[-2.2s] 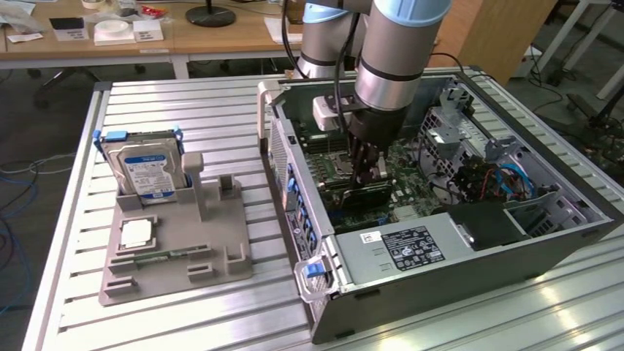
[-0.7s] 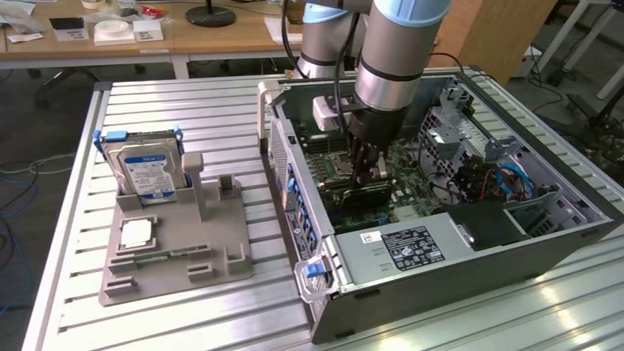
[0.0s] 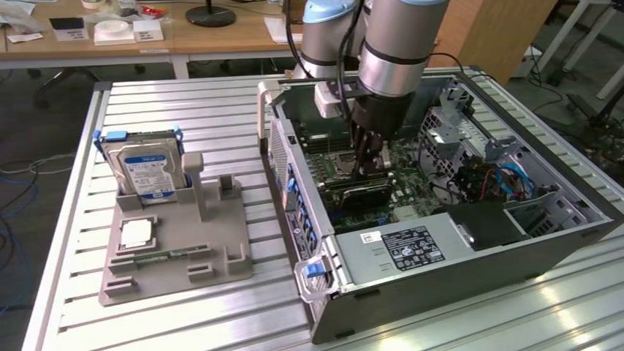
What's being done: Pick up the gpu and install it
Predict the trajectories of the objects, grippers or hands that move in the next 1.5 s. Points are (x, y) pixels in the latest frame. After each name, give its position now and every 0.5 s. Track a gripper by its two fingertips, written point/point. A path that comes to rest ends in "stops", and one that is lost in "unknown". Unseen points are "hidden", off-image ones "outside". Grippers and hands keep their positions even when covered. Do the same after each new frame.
gripper: (358, 179)/(358, 179) (361, 171)/(361, 171) (363, 164)/(363, 165) (364, 159)/(364, 160)

